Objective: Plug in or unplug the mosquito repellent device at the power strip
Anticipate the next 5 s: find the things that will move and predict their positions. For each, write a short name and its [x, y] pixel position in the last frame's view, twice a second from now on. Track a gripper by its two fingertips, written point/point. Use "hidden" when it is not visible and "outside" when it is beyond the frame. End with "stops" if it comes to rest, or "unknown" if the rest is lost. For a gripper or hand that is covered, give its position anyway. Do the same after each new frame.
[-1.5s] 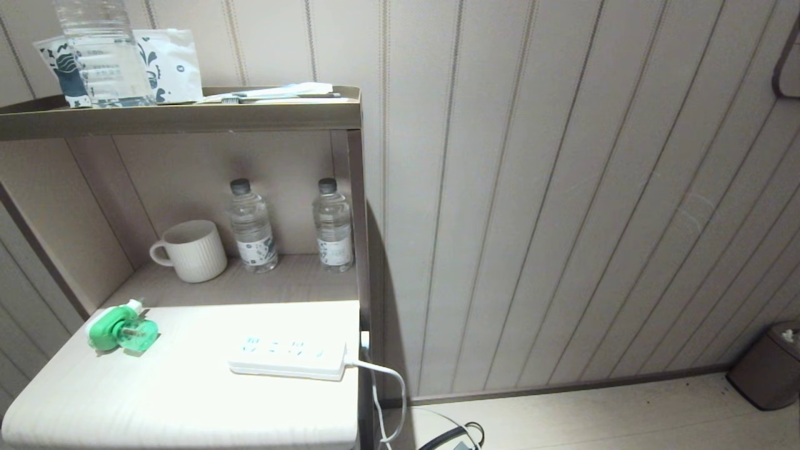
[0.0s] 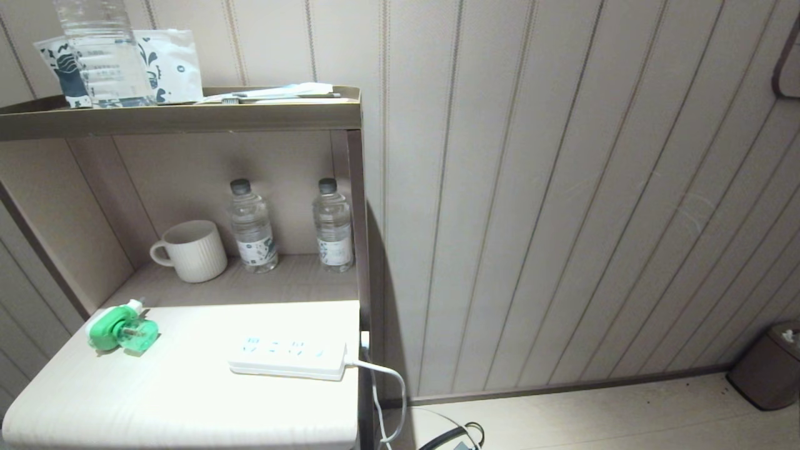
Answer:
green and white mosquito repellent device: [122, 328] [122, 328] [122, 328] [122, 328] [122, 329] [133, 326] [144, 324] stops
robot's left gripper: outside outside/[1, 351] [55, 337]/[73, 333] [62, 345]/[119, 329] [63, 338]/[130, 317] [89, 335]/[153, 312] [123, 342]/[184, 320] [124, 337]/[186, 317] [118, 334]/[182, 312] [117, 346]/[178, 307] [119, 364]/[180, 313]

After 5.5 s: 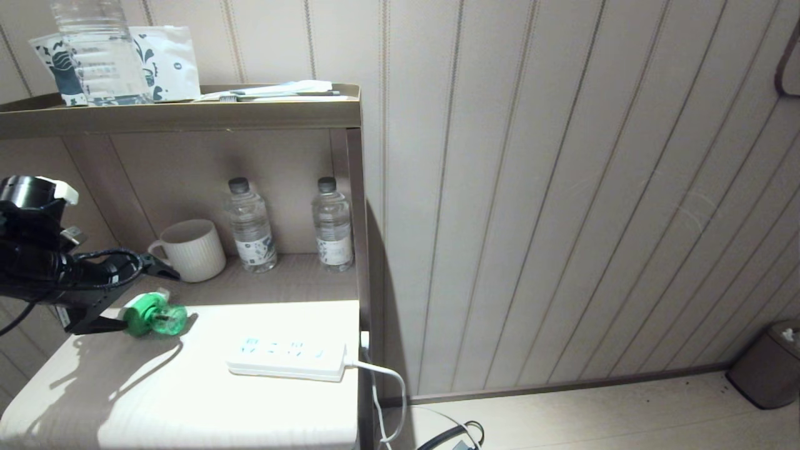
green and white mosquito repellent device: [154, 315] [155, 311] [155, 312] [156, 312] [155, 312] [151, 312] [148, 290] [135, 302] [127, 306] [134, 306] [141, 305]
robot's left gripper: [133, 326]/[184, 277] [137, 321]/[188, 277] [128, 333]/[187, 296] [126, 349]/[193, 320] [138, 345]/[188, 324] [148, 336]/[179, 323] [140, 311]/[171, 303] [129, 328]/[161, 326] [126, 318]/[157, 314] [141, 316]/[170, 309] [140, 309]/[170, 302]

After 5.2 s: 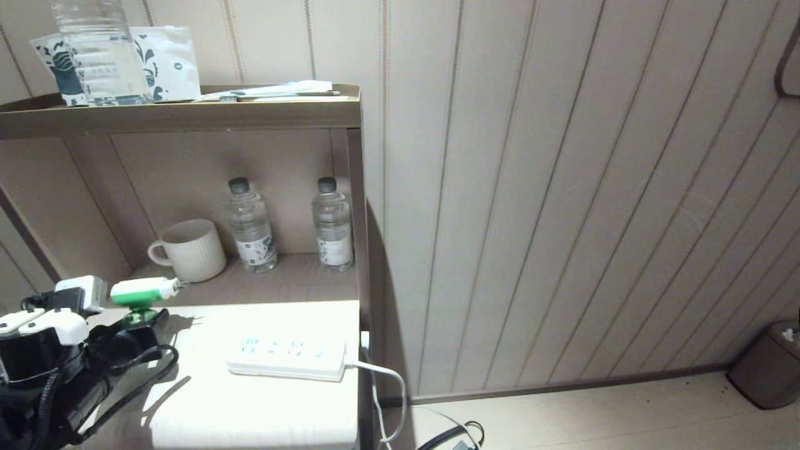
green and white mosquito repellent device: [144, 305] [149, 310] [144, 306] [137, 300] [129, 297] [117, 293] [126, 293] [139, 292] [152, 284] [149, 290] [147, 297]
robot's left gripper: [140, 322]/[170, 315] [145, 329]/[175, 323] [137, 322]/[168, 315] [133, 318]/[165, 311] [124, 317]/[156, 309] [111, 310]/[146, 302] [116, 317]/[150, 309] [136, 309]/[168, 303] [149, 303]/[179, 297] [135, 308]/[181, 298] [124, 306]/[185, 293]

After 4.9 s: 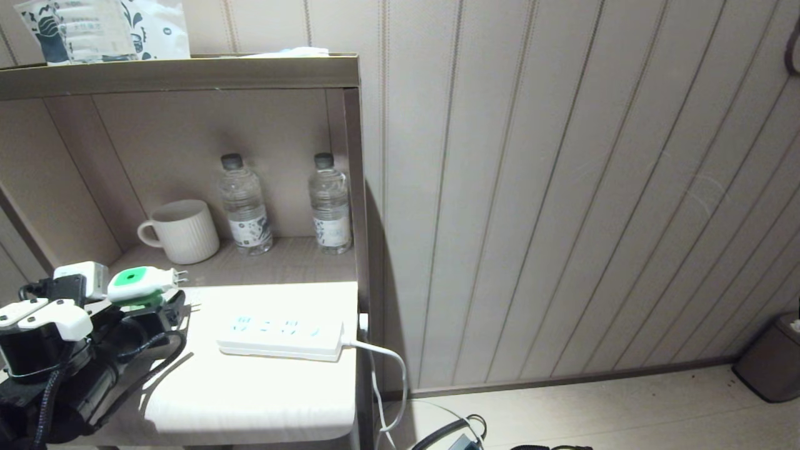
robot's left gripper: [126, 308]/[186, 295] [104, 306]/[175, 291] [103, 314]/[177, 300] [116, 329]/[190, 318] [116, 345]/[191, 337] [101, 354]/[179, 347] [71, 368]/[114, 363] [66, 370]/[68, 370] [132, 346]/[133, 346] [135, 335]/[136, 335] [166, 305]/[167, 305]

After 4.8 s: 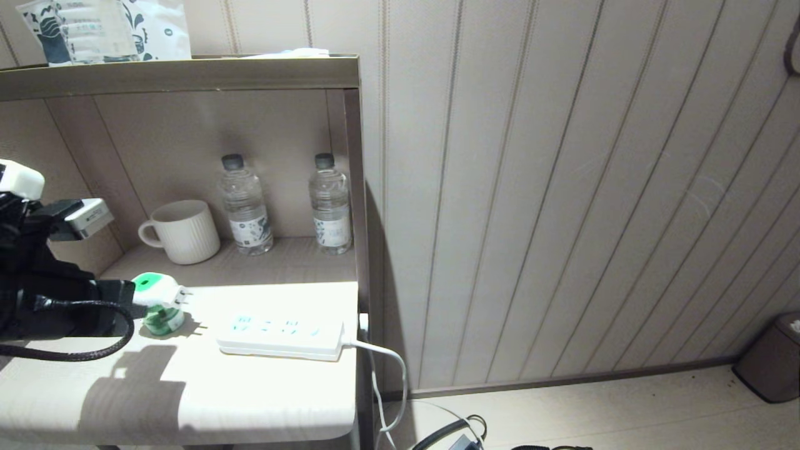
robot's left gripper: [150, 312]/[152, 312] [186, 302]/[187, 302] [198, 291]/[199, 291] [202, 275]/[204, 275] [205, 270]/[207, 270] [196, 260]/[198, 260] [197, 252]/[198, 252] [205, 267]/[207, 267] [203, 262]/[205, 262] [194, 258]/[195, 258] [196, 239]/[197, 239]

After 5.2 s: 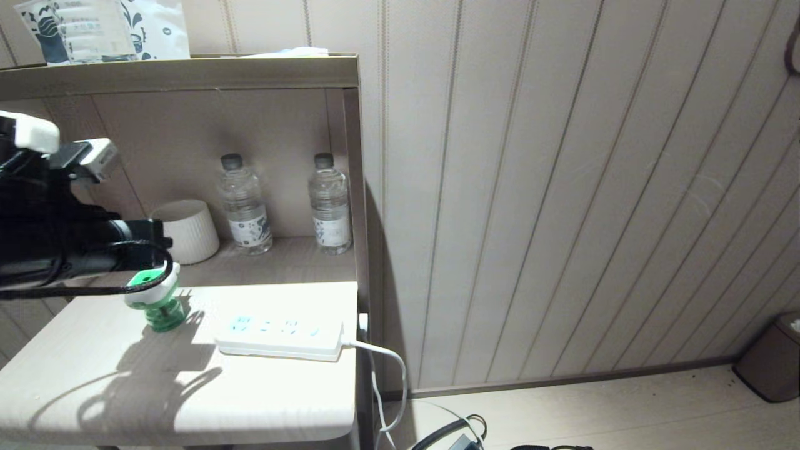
robot's left gripper: [172, 245]/[174, 245] [97, 312]/[143, 313] [65, 317]/[136, 317] [109, 307]/[178, 304] [130, 302]/[196, 297] [138, 312]/[203, 305] [137, 305]/[202, 296] [135, 291]/[200, 281] [122, 307]/[189, 296] [115, 316]/[184, 303] [67, 325]/[144, 307]

